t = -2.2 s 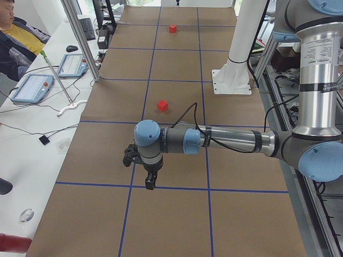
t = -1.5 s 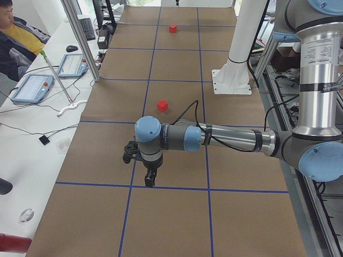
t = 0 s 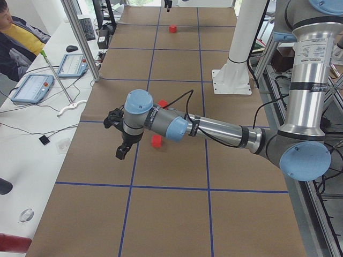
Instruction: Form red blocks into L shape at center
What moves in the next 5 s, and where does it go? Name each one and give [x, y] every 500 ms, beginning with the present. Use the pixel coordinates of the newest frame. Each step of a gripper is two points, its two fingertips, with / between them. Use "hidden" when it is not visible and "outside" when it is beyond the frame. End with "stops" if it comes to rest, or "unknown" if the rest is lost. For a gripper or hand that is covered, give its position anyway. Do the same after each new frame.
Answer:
red cube: [173, 29] [173, 29] [173, 29] [171, 29] [169, 29] [168, 34] [167, 47] [166, 60] [171, 69] [174, 75] [175, 77]
robot's right gripper: [169, 13]/[166, 9] [171, 25]/[167, 22] [174, 29]/[169, 26] [174, 31]/[169, 27] [172, 31]/[169, 29] [165, 33]/[164, 31] [159, 45]/[160, 43] [163, 61]/[164, 58] [168, 73]/[169, 69] [171, 77]/[172, 73] [172, 78]/[172, 74]

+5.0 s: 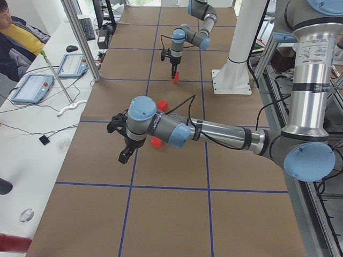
red cube: [162, 105] [162, 105] [162, 105] [162, 105] [162, 105] [162, 105] [162, 105] [162, 105] [162, 102] [162, 97] [162, 92]
robot's left gripper: [125, 161]/[137, 146] [125, 162]/[137, 147] [125, 162]/[137, 147] [124, 155]/[136, 141] [134, 126]/[144, 114] [148, 105]/[158, 95] [158, 107]/[167, 99] [158, 107]/[167, 99] [158, 108]/[167, 101] [159, 108]/[166, 103] [160, 99]/[165, 94]
robot's right gripper: [172, 78]/[172, 74] [173, 79]/[173, 75] [173, 80]/[174, 73] [166, 67]/[167, 60] [153, 41]/[154, 35] [153, 22]/[152, 17] [159, 13]/[157, 7] [161, 12]/[159, 7] stops

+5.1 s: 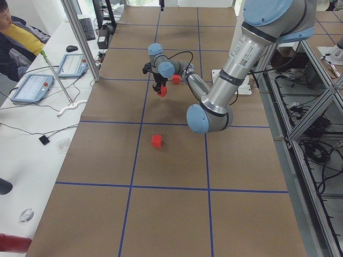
red cube: [162, 91] [163, 84] [164, 77] [164, 77] [165, 78] stops
robot's left gripper: [160, 93]/[164, 88] [160, 77]/[162, 72] [163, 77]/[164, 72] [165, 79]/[165, 74] [165, 79]/[165, 75] stops

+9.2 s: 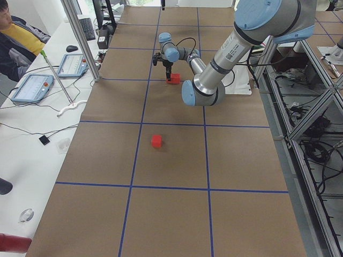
robot's left gripper: [170, 81]/[170, 75] [170, 78]/[171, 70] [168, 91]/[171, 82] [158, 116]/[163, 106] [157, 131]/[161, 120] [158, 139]/[162, 127] [157, 143]/[161, 130] [157, 144]/[161, 132] [155, 144]/[159, 132] [154, 144]/[158, 132] [152, 146]/[157, 134]

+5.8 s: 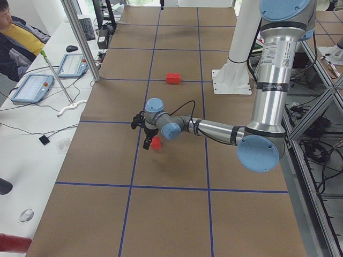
red cube: [155, 143] [155, 143] [155, 143] [156, 144] [156, 145] [154, 140] [149, 126] [146, 111] [149, 97] [158, 86] [165, 78]
robot's left gripper: [147, 148]/[152, 137] [148, 148]/[152, 136] [150, 149]/[152, 137] [152, 148]/[154, 139] [154, 149]/[155, 140] [155, 147]/[156, 140] [149, 132]/[151, 125] [139, 109]/[145, 104] [144, 99]/[150, 94] [157, 90]/[163, 86] [159, 78]/[165, 75]
robot's right gripper: [163, 11]/[162, 6] [163, 12]/[162, 6] [163, 12]/[161, 7] [163, 12]/[161, 7] [162, 12]/[161, 6] [162, 12]/[161, 6] [162, 12]/[160, 6] [162, 12]/[161, 6] [163, 12]/[162, 7] [166, 10]/[165, 5] [170, 7]/[170, 2]

